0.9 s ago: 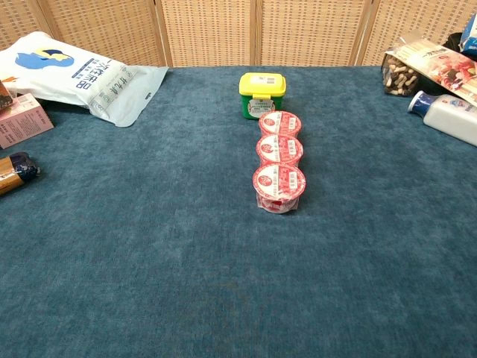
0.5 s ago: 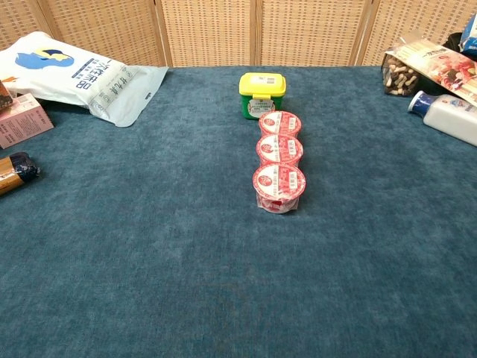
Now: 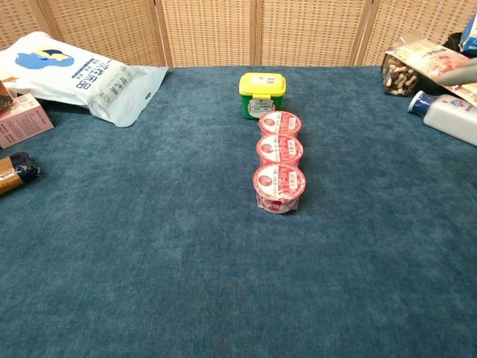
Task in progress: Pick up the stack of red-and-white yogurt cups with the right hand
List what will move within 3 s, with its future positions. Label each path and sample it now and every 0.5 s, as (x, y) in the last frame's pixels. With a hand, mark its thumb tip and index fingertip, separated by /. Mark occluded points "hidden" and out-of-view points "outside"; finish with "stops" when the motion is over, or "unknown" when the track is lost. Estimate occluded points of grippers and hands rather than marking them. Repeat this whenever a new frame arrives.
red-and-white yogurt cup pack: (279, 163) (279, 163) (279, 163) (279, 163) (305, 165) (327, 140) (340, 54)
right silver robot hand: (476, 160)/(438, 80) (397, 181)/(321, 122) (343, 186)/(260, 151) (328, 183)/(247, 165) (345, 188)/(277, 180) (372, 164)/(302, 158) (392, 80)/(307, 68)

